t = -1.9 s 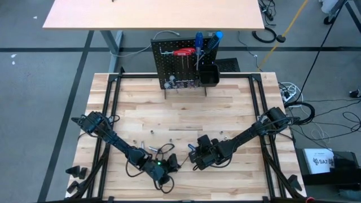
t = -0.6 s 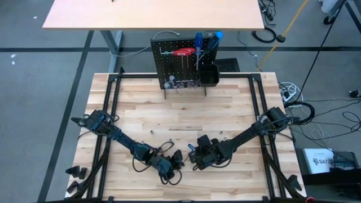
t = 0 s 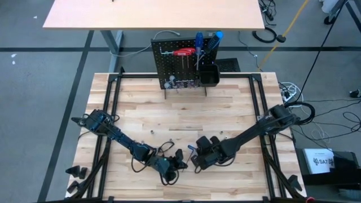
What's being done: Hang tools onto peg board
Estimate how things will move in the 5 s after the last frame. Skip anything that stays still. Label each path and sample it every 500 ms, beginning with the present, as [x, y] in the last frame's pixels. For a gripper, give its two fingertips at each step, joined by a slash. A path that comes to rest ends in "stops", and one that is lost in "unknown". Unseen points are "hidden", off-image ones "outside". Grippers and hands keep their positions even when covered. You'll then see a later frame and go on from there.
blue T-handle hex key: [189, 154] [188, 148] [183, 139] [177, 130] [172, 124] [168, 121] [166, 121] [170, 120] [173, 118] [175, 114] [170, 114]
robot's left gripper: [187, 167]/[186, 167] [188, 157]/[188, 157] [171, 131]/[171, 131] [157, 117]/[157, 117] [161, 131]/[161, 131] [153, 136]/[153, 136] [151, 139]/[151, 139] [158, 140]/[158, 140] [160, 135]/[160, 135] [161, 116]/[164, 119] [148, 112]/[150, 118]
robot's right gripper: [196, 149]/[197, 149] [205, 139]/[208, 136] [204, 153]/[206, 149] [188, 147]/[190, 143] [176, 142]/[179, 138] [172, 139]/[170, 133] [168, 131]/[164, 123] [167, 125]/[165, 119] [167, 118]/[167, 117] [169, 117]/[169, 117] [169, 112]/[169, 112]

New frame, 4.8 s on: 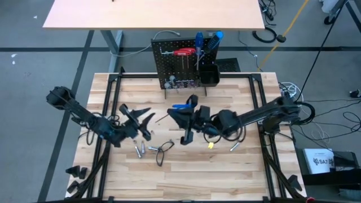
blue T-handle hex key: [173, 111] [166, 119] [165, 122] [167, 123] [167, 120] [168, 118] [171, 109] [176, 79] [177, 64] [178, 61] [179, 59]
robot's left gripper: [152, 108]/[155, 113] [159, 119]/[159, 124] [155, 123]/[153, 128] [158, 116]/[158, 120] [158, 116]/[158, 120] [162, 119]/[162, 123] [159, 118]/[160, 122] [154, 111]/[156, 115] stops
robot's right gripper: [168, 110]/[168, 110] [162, 121]/[162, 121] [166, 128]/[166, 128] [166, 125]/[166, 125] [166, 122]/[166, 122] [166, 120]/[166, 120] [168, 114]/[168, 114] [171, 74]/[171, 74] [174, 64]/[174, 64] [176, 60]/[176, 60] [177, 58]/[177, 58]

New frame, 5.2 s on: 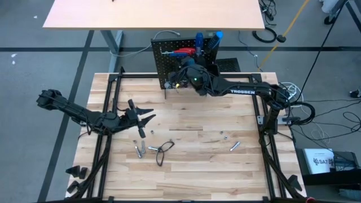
robot's left gripper: [154, 110]/[156, 114] [154, 110]/[156, 114] [154, 110]/[156, 115] [154, 109]/[156, 114] [154, 109]/[156, 114] [154, 109]/[156, 114] [154, 109]/[156, 114] [155, 111]/[156, 115] [156, 114]/[157, 118] [157, 125]/[156, 130] [153, 133]/[153, 138]
robot's right gripper: [178, 59]/[178, 59] [174, 61]/[174, 61] [174, 57]/[174, 57] [174, 56]/[174, 56] [174, 57]/[174, 57] [173, 59]/[175, 58] [173, 62]/[181, 58] [173, 79]/[181, 73] [197, 124]/[203, 116] [214, 148]/[221, 141] [219, 158]/[227, 151]

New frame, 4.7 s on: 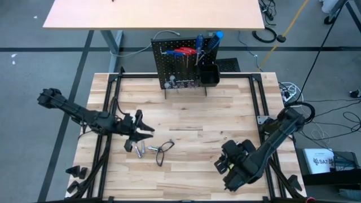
small metal socket: [135, 142] hidden hidden hidden hidden hidden hidden hidden [146, 136] [150, 138] [154, 142]
robot's left gripper: [155, 130]/[154, 136] [152, 130]/[152, 135] [152, 142]/[151, 147] [147, 135]/[148, 139] [136, 135]/[137, 139] [133, 135]/[137, 142] [134, 137]/[137, 144] [135, 138]/[135, 140] [143, 134]/[143, 136] [152, 144]/[151, 147] [155, 147]/[154, 150]
robot's right gripper: [223, 152]/[231, 147] [216, 156]/[222, 149] [183, 165]/[184, 154] [178, 153]/[182, 144] [178, 152]/[182, 142] [179, 152]/[182, 143] [179, 152]/[182, 143] [179, 152]/[182, 142] [179, 153]/[181, 143] [169, 154]/[171, 144] [158, 163]/[158, 154]

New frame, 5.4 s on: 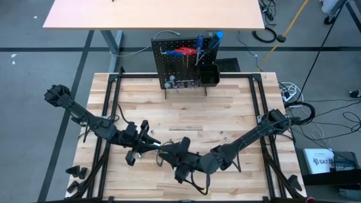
small metal socket: [157, 144] [158, 146] [157, 146] [184, 115] hidden hidden hidden hidden [210, 72] stops
robot's left gripper: [161, 144]/[160, 146] [162, 146]/[161, 149] [162, 144]/[160, 150] [147, 115]/[149, 121] [146, 116]/[148, 122] [148, 120]/[149, 127] [148, 121]/[149, 128] [145, 138]/[144, 144] [146, 132]/[147, 138] [150, 128]/[152, 134] [153, 127]/[154, 132]
robot's right gripper: [159, 154]/[160, 147] [155, 148]/[156, 140] [155, 145]/[156, 143] [176, 119]/[177, 117] [203, 78]/[205, 77] [206, 72]/[208, 71] [206, 72]/[211, 70] [197, 96]/[202, 90] [187, 130]/[191, 123] [186, 138]/[189, 131] [186, 141]/[188, 134]

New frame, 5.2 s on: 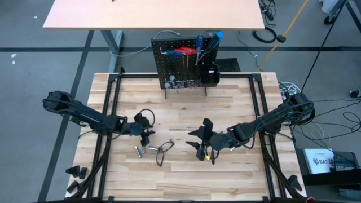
small metal socket: hidden hidden hidden [157, 139] [158, 137] [159, 135] [159, 136] [159, 134] [158, 135] [163, 132] [172, 125]
robot's left gripper: [153, 127]/[155, 132] [154, 129]/[155, 134] [157, 131]/[158, 133] [162, 135]/[161, 137] [164, 134]/[163, 136] [163, 134]/[162, 136] [163, 136]/[162, 138] [163, 136]/[162, 137] [163, 138]/[162, 139] [165, 137]/[162, 141] [159, 127]/[157, 131]
robot's right gripper: [186, 141]/[188, 134] [186, 141]/[188, 134] [186, 141]/[188, 134] [183, 142]/[185, 134] [164, 147]/[166, 139] [158, 140]/[161, 134] [161, 139]/[165, 133] [155, 138]/[159, 131] [156, 138]/[159, 133] [159, 135]/[159, 134] [172, 125]/[173, 123]

